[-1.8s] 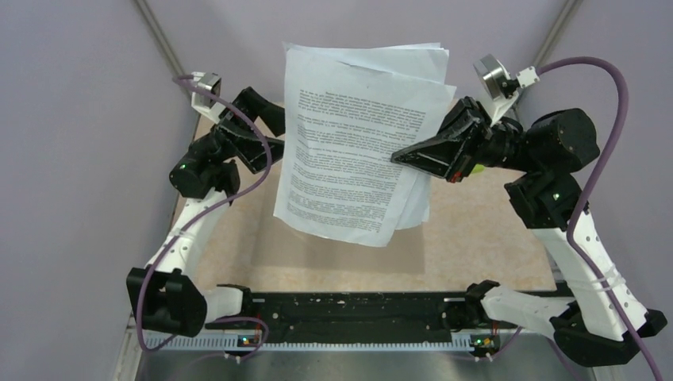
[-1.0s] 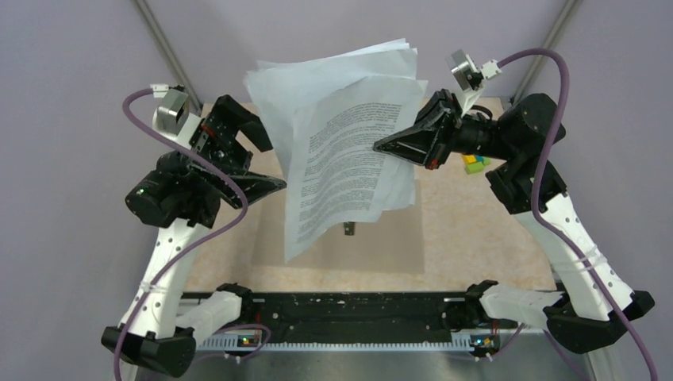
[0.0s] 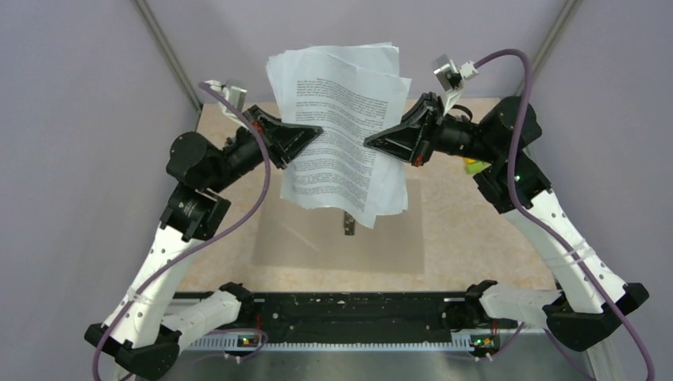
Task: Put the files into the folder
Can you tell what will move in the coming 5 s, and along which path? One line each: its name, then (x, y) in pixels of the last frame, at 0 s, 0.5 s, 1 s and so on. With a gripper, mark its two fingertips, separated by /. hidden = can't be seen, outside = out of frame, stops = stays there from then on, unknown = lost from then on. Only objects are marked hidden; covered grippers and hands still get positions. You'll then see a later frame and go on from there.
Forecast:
stack of printed white papers: (341, 133) (341, 136) (343, 137) (346, 139) (351, 173) (362, 208) (367, 220) (367, 221) (369, 222) (374, 224) (374, 225)
robot's left gripper: (321, 126)/(321, 126) (325, 131)/(325, 131) (321, 128)/(321, 128) (328, 134)/(329, 134) (281, 160)/(308, 149) (296, 185)/(311, 179) (318, 204)/(333, 199) (326, 204)/(340, 199) (335, 213)/(340, 211) (325, 212)/(338, 208) (327, 198)/(343, 190)
robot's right gripper: (363, 140)/(363, 140) (357, 152)/(362, 140) (363, 153)/(368, 137) (365, 140)/(365, 140) (346, 167)/(346, 167) (382, 210)/(382, 210) (383, 219)/(390, 223) (383, 218)/(396, 225) (390, 222)/(398, 226) (399, 223)/(407, 226) (404, 225)/(405, 226)

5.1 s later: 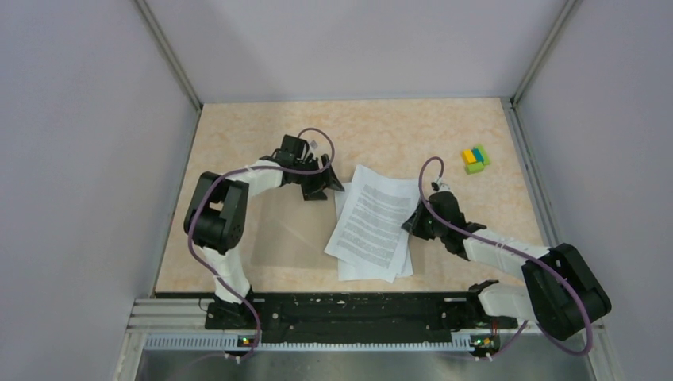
robot's left gripper: (328, 198)/(344, 189) (338, 193)/(352, 184) (345, 187)/(348, 185) (346, 180)/(346, 180) (348, 178)/(348, 178) (348, 177)/(348, 177) (350, 177)/(351, 177) (342, 185)/(354, 182) (342, 191)/(353, 189) (344, 195)/(351, 193) (350, 198)/(350, 198)
robot's right gripper: (404, 225)/(405, 226) (405, 225)/(405, 225) (405, 226)/(405, 226) (402, 225)/(402, 225) (403, 231)/(403, 231) (402, 220)/(402, 220) (400, 219)/(402, 219) (398, 219)/(402, 219) (395, 218)/(398, 218) (391, 217)/(393, 216) (387, 215)/(400, 214)

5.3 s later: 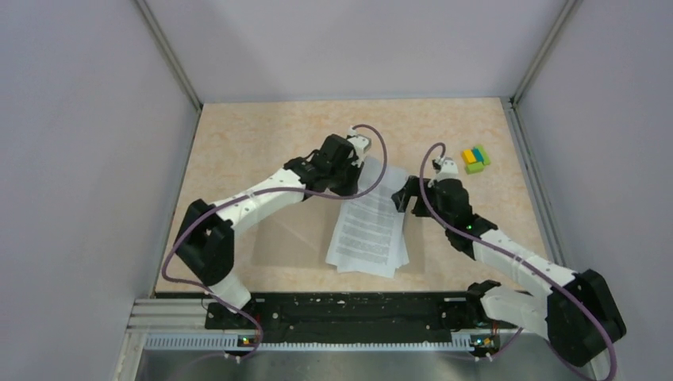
stack of printed white papers: (370, 217) (365, 209) (370, 197) (374, 185) (379, 175) (383, 164) (388, 157) (398, 169) (399, 178) (404, 183) (405, 188)
robot's left gripper: (356, 190)/(356, 190) (348, 187)/(348, 187) (349, 178)/(349, 178) (351, 177)/(351, 177) (352, 171)/(352, 171) (348, 157)/(348, 157) (362, 149)/(362, 149) (375, 164)/(375, 164) (373, 159)/(379, 166) (373, 163)/(384, 176) (377, 171)/(384, 181)
robot's right gripper: (394, 195)/(417, 197) (405, 181)/(425, 180) (394, 181)/(407, 174) (390, 178)/(402, 168) (392, 170)/(403, 154) (390, 167)/(401, 148) (400, 157)/(404, 154) (411, 171)/(412, 171) (413, 172)/(419, 170) (417, 180)/(426, 177) (417, 190)/(428, 188)

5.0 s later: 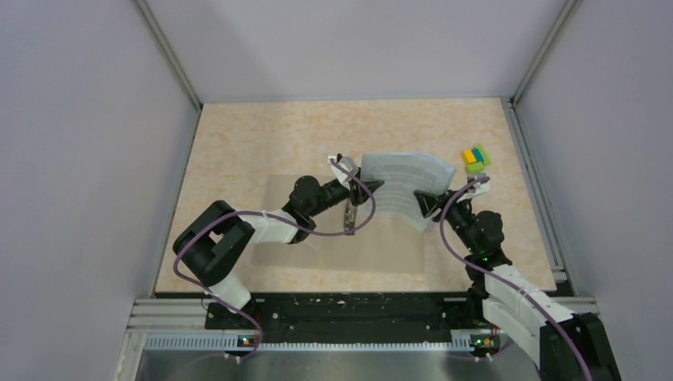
stack of printed white papers: (405, 188) (409, 166) (407, 152) (401, 152) (398, 152) (396, 173) (393, 203) (387, 214) stops
robot's left gripper: (378, 172)/(384, 181) (386, 172)/(386, 172) (373, 149)/(373, 149) (367, 151)/(367, 151) (366, 143)/(366, 143) (376, 152)/(376, 152) (371, 196)/(371, 196) (360, 200)/(372, 199) (339, 197)/(346, 197) (341, 207)/(341, 207) (344, 206)/(344, 206)
robot's right gripper: (417, 190)/(428, 188) (410, 181)/(424, 176) (405, 162)/(416, 151) (408, 160)/(413, 152) (408, 159)/(411, 154) (406, 167)/(406, 167) (403, 204)/(403, 204) (401, 210)/(401, 210) (405, 211)/(405, 211) (402, 212)/(402, 212) (398, 210)/(398, 210)

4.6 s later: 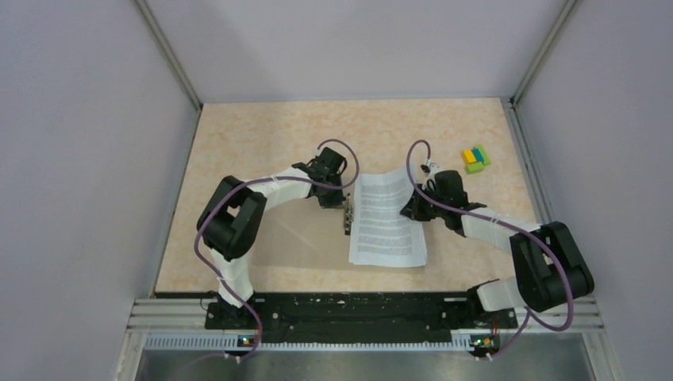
stack of printed white papers: (388, 218) (388, 218) (388, 219) (388, 219) (389, 218) (395, 202) (403, 156) (388, 138) (382, 136) (384, 129) (395, 105)
robot's left gripper: (342, 207)/(342, 207) (344, 206)/(344, 206) (344, 206)/(344, 206) (345, 206)/(345, 206) (345, 206)/(345, 206) (342, 200)/(350, 198) (353, 151)/(363, 152) (347, 123)/(347, 136) (354, 126)/(347, 141) (361, 136)/(356, 147) (325, 98)/(334, 109)
robot's right gripper: (401, 212)/(401, 212) (397, 209)/(401, 210) (394, 209)/(408, 212) (388, 209)/(400, 213) (395, 212)/(401, 215) (406, 198)/(406, 198) (403, 154)/(403, 154) (397, 140)/(397, 140) (397, 136)/(397, 136) (402, 130)/(402, 130) (408, 107)/(408, 107)

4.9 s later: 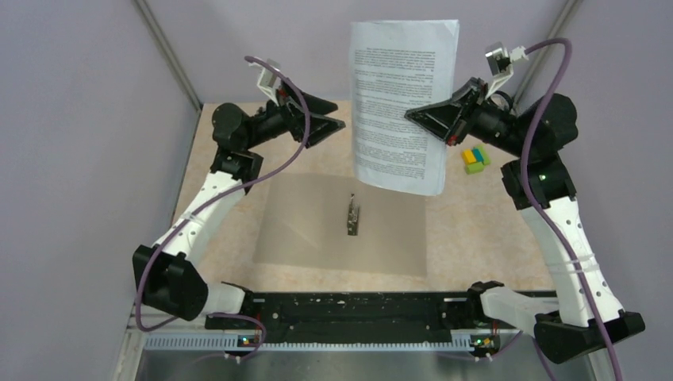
stack of printed white papers: (402, 105) (365, 102) (385, 150) (388, 193) (382, 212) (380, 215) (380, 216) (379, 217) (379, 215) (379, 212) (375, 205)
robot's left gripper: (336, 105)/(343, 120) (337, 110)/(347, 107) (352, 142)/(357, 141) (365, 184)/(372, 181) (349, 202)/(357, 198) (330, 206)/(343, 200) (336, 202)/(353, 193) (350, 202)/(362, 196) (356, 203)/(361, 201) (361, 203)/(361, 203) (355, 196)/(355, 196)
robot's right gripper: (406, 111)/(406, 111) (389, 115)/(389, 115) (394, 149)/(394, 149) (391, 191)/(391, 191) (392, 209)/(392, 209) (394, 213)/(394, 213) (392, 212)/(392, 212) (392, 214)/(392, 214) (390, 212)/(390, 212) (386, 205)/(386, 205) (382, 199)/(382, 199)

